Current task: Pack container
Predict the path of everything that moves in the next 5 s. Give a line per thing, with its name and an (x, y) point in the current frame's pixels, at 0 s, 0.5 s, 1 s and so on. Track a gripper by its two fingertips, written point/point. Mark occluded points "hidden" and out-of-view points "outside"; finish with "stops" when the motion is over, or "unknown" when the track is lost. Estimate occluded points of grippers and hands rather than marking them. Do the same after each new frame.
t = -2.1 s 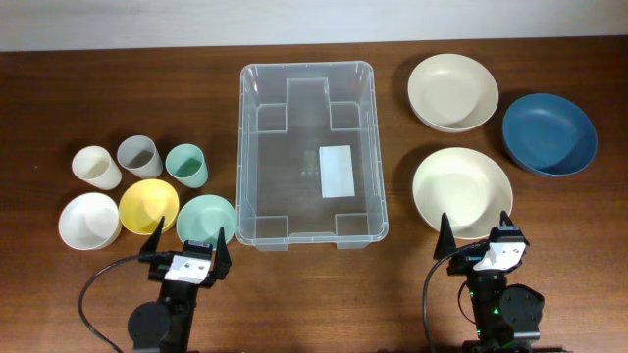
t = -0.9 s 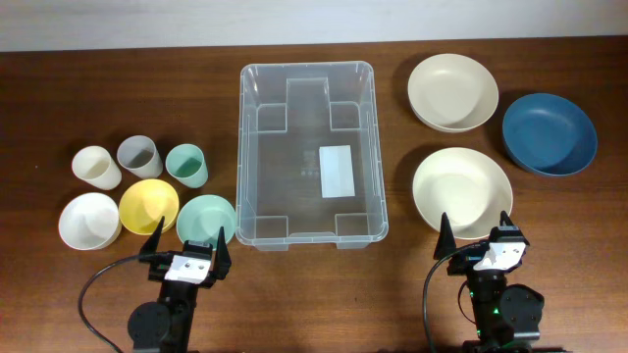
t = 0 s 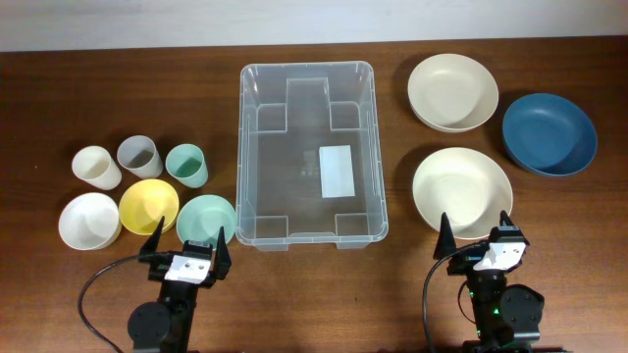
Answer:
large blue bowl: (549, 134) (549, 134) (549, 134) (549, 134) (549, 134) (549, 134) (549, 134) (549, 134) (549, 134) (544, 139) (539, 142)
robot's left gripper: (165, 218)/(220, 228) (165, 218)/(220, 228) (159, 212)/(216, 221) (153, 188)/(210, 198) (156, 176)/(213, 187) stops
robot's right gripper: (446, 214)/(498, 213) (445, 214)/(496, 212) (453, 200)/(508, 200) (503, 147)/(547, 173) (569, 144)/(591, 183) (553, 156)/(573, 192) (556, 160)/(571, 186) (556, 162)/(564, 175) (561, 166)/(568, 178) (560, 172)/(563, 178) (561, 175)/(561, 175)

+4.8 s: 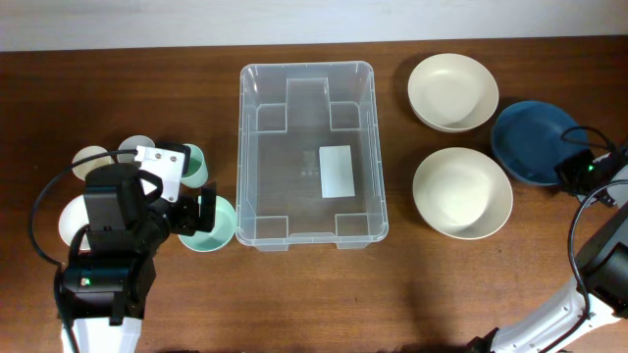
large blue bowl: (539, 143) (540, 141) (471, 95) (349, 87) (306, 115) (315, 137) (318, 141) stops
large cream bowl: (453, 93) (453, 93) (453, 93) (453, 93) (453, 93) (453, 93) (453, 93) (453, 93) (452, 93) (446, 91) (444, 84)
robot's right gripper: (561, 175)/(561, 175) (563, 173)/(563, 173) (603, 119)/(603, 120) (376, 84)/(376, 84) (347, 108)/(348, 108) (339, 106)/(356, 107) (500, 27)/(533, 51) (487, 96)/(511, 118) (471, 105)/(493, 125) (467, 108)/(476, 116) (471, 112)/(471, 112)

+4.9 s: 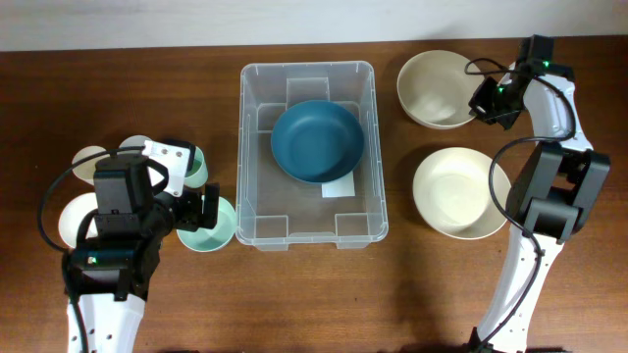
large cream bowl: (442, 89) (454, 65) (418, 57) (327, 74) (316, 108) (315, 126) (315, 141) stops
large cream bowl: (462, 193) (462, 193) (462, 193) (462, 193) (462, 193) (462, 193) (462, 193) (462, 193) (462, 193) (462, 193) (464, 172)
robot's right gripper: (471, 112)/(472, 112) (472, 116)/(472, 116) (518, 37)/(518, 37) (366, 82)/(366, 82) (357, 101)/(364, 101) (359, 98)/(373, 99) (553, 115)/(569, 132) (563, 166)/(583, 184) (492, 192)/(525, 228) (479, 196)/(502, 223) (486, 205)/(493, 213)

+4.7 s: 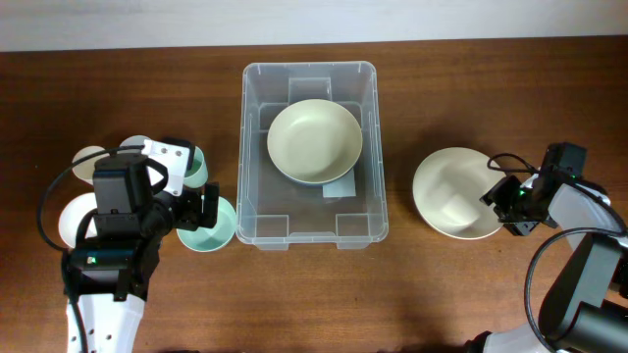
large cream bowl: (462, 193) (465, 158) (468, 122) (350, 107) (312, 117) (314, 136) (314, 139) (314, 139) (314, 139) (314, 139) (314, 133)
robot's left gripper: (161, 177)/(216, 187) (161, 177)/(216, 187) (161, 177)/(216, 187) (161, 177)/(216, 187) (162, 178)/(216, 188) (162, 178)/(216, 188) (163, 176)/(217, 186) (188, 163)/(229, 171) (310, 181)/(310, 181) (317, 188)/(317, 188) (315, 173)/(315, 173)
robot's right gripper: (483, 200)/(497, 217) (489, 209)/(489, 209) (508, 166)/(508, 166) (390, 99)/(390, 99) (354, 117)/(354, 117) (366, 112)/(382, 114) (505, 133)/(553, 164) (465, 169)/(508, 189) stops

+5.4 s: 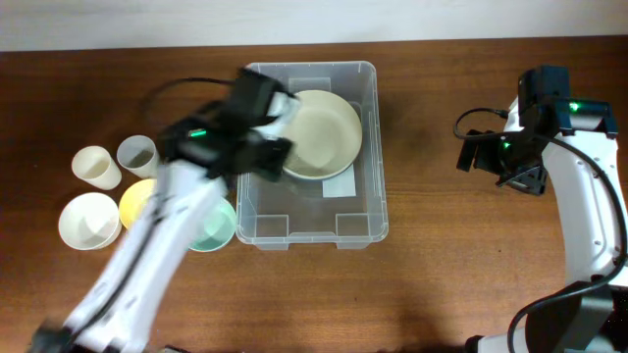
cream cup: (96, 168) (96, 168) (96, 168) (96, 168) (97, 168) (98, 164) (95, 141) (92, 117) (153, 122) (311, 171) (344, 194)
robot's left gripper: (245, 142)/(278, 156) (91, 172)/(132, 160) (71, 181)/(105, 162) (52, 194)/(80, 168) (68, 201)/(91, 175) (86, 177)/(92, 170) (95, 170)/(95, 170) (83, 161)/(83, 161) (170, 108)/(170, 108) (319, 162)/(319, 162) (336, 195)/(336, 195)

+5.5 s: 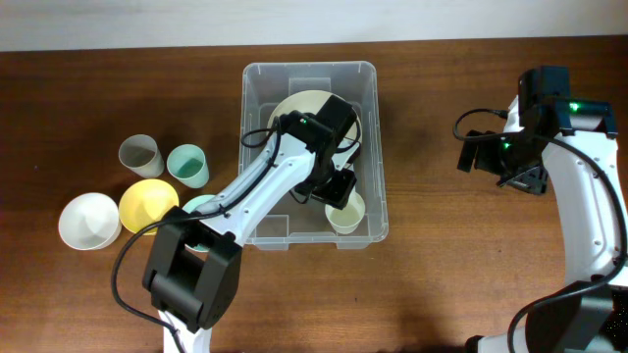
grey cup: (141, 156) (141, 156) (141, 156) (142, 156) (143, 155) (149, 141) (205, 110) (342, 157) (348, 180) (349, 201) (346, 211)
robot's left gripper: (322, 195)/(346, 204) (226, 102)/(265, 107) (93, 134)/(129, 120) (113, 163)/(144, 149) (136, 173)/(146, 168) (133, 159)/(134, 159) (200, 105)/(201, 105) (342, 164)/(344, 165) (343, 190)/(344, 191) (337, 188)/(338, 189) (327, 183)/(346, 195)

